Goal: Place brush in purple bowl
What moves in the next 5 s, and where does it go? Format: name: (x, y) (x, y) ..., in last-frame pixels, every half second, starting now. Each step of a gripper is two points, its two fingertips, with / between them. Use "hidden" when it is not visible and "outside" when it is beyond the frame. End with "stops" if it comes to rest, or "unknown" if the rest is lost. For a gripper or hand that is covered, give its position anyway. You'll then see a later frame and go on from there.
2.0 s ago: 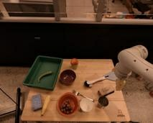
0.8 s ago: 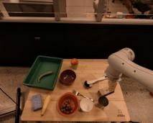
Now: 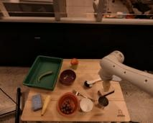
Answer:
robot's right gripper: (105, 90)/(99, 74) (104, 89)/(98, 74) (104, 89)/(97, 75) (103, 89)/(96, 75) (103, 90)/(96, 76) (102, 90)/(95, 77) (102, 89)/(95, 76) (101, 86)/(94, 74) (101, 85)/(94, 72) (100, 85)/(94, 74) (98, 82)/(95, 77)

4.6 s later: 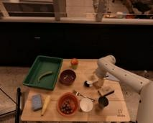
white dish brush with black bristles: (96, 81) (96, 80) (95, 78) (95, 77) (94, 75) (93, 74) (93, 73) (92, 72) (90, 72) (88, 73) (86, 73)
robot's right gripper: (99, 85)/(94, 75) (97, 81)/(96, 78) (97, 80)/(96, 79) (98, 78)/(98, 77) (100, 74)/(100, 73) (98, 72)/(98, 71) (96, 71)/(96, 71) (95, 71)/(95, 70) (92, 70)/(92, 69) (89, 69)/(88, 69) (86, 69)/(85, 69)

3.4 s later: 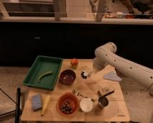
white dish brush with black bristles: (93, 72) (90, 72) (88, 72) (86, 73) (84, 73) (82, 74) (80, 74) (78, 75) (76, 75) (74, 76) (73, 76)
robot's right gripper: (95, 71)/(95, 70) (93, 70)/(92, 69) (90, 70)/(89, 69) (86, 69)/(86, 69) (84, 70)/(84, 69) (82, 70)/(81, 70) (79, 71)/(78, 71) (77, 73)/(76, 72) (76, 74)/(75, 73) (75, 74)/(75, 74) (75, 75)/(75, 74)

